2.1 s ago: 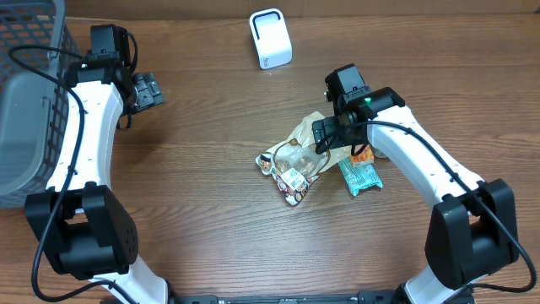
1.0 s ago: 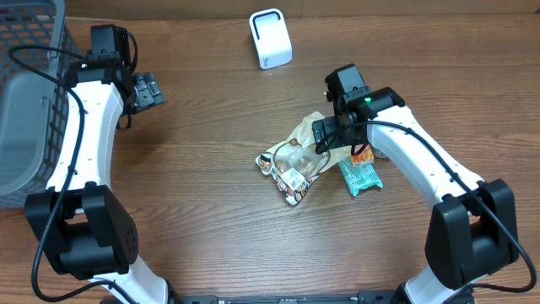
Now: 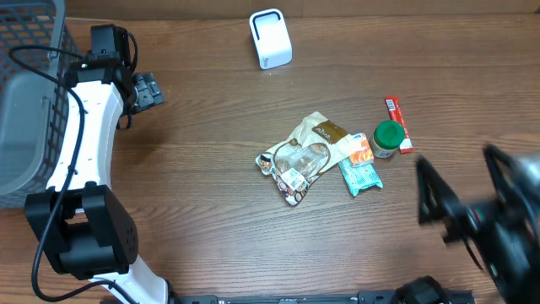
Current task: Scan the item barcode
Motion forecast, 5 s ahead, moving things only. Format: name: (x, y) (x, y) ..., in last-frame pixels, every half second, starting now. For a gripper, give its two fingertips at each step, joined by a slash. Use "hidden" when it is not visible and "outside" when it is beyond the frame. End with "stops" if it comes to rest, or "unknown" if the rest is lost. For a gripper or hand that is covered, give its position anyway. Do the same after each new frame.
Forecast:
robot's left gripper: (109, 116)/(149, 99) (109, 116)/(149, 99) (109, 116)/(149, 99) (109, 116)/(150, 99) (109, 116)/(149, 99) (109, 116)/(149, 99) (109, 116)/(150, 99) (109, 116)/(149, 99) (110, 115)/(150, 99) (47, 97)/(102, 68) outside/(53, 122)
robot's right gripper: (422, 161)/(485, 149) (407, 175)/(462, 164) (387, 172)/(437, 156) (363, 178)/(405, 168) stops

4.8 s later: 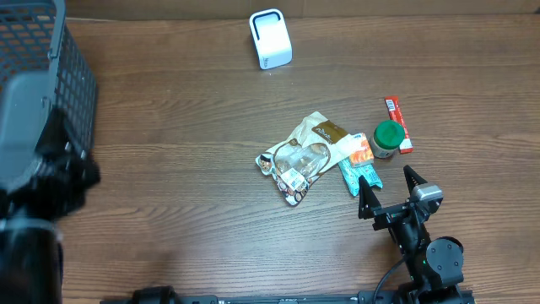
robot's left gripper: outside/(55, 113) (21, 185)/(82, 151) (62, 202)/(113, 176) (76, 172)/(130, 169) (113, 169)/(156, 163) (131, 182)/(170, 172) (129, 181)/(174, 176) stops

